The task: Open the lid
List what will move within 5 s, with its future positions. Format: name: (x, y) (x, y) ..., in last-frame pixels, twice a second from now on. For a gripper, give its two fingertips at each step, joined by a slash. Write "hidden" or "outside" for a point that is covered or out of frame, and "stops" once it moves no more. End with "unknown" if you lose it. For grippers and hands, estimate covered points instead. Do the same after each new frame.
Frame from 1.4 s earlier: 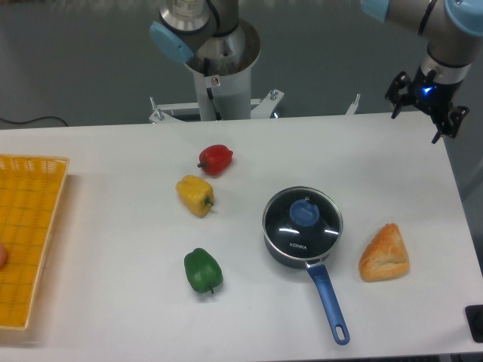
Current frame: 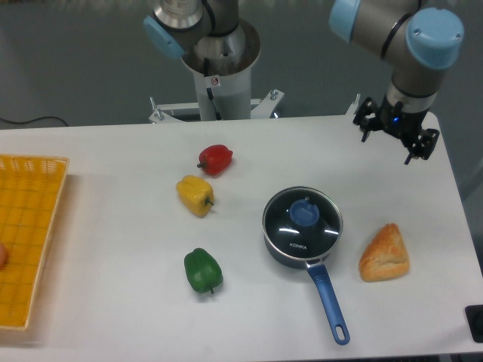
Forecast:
gripper: (408, 159)/(368, 139) (374, 179)/(333, 160) (339, 201)/(303, 177) (329, 209)/(295, 184) (331, 216)/(296, 191) (332, 221)/(298, 196) (328, 224)/(293, 200) (326, 231)/(291, 207) (325, 230)/(290, 207) (322, 228)/(292, 207) (318, 226)/(295, 210)

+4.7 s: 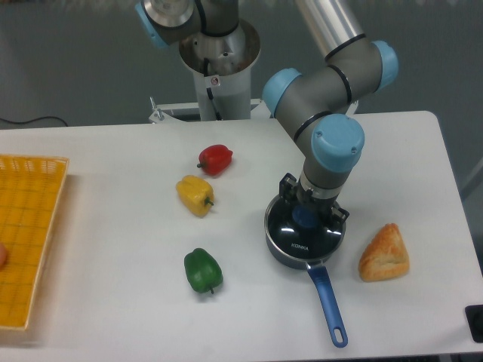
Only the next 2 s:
glass lid with blue knob: (304, 225) (306, 225) (306, 222) (310, 213) (314, 204)
gripper: (320, 227)/(293, 209) (316, 225)/(296, 211) (316, 222)/(298, 209) (320, 211)/(302, 199) (325, 201)/(306, 188)

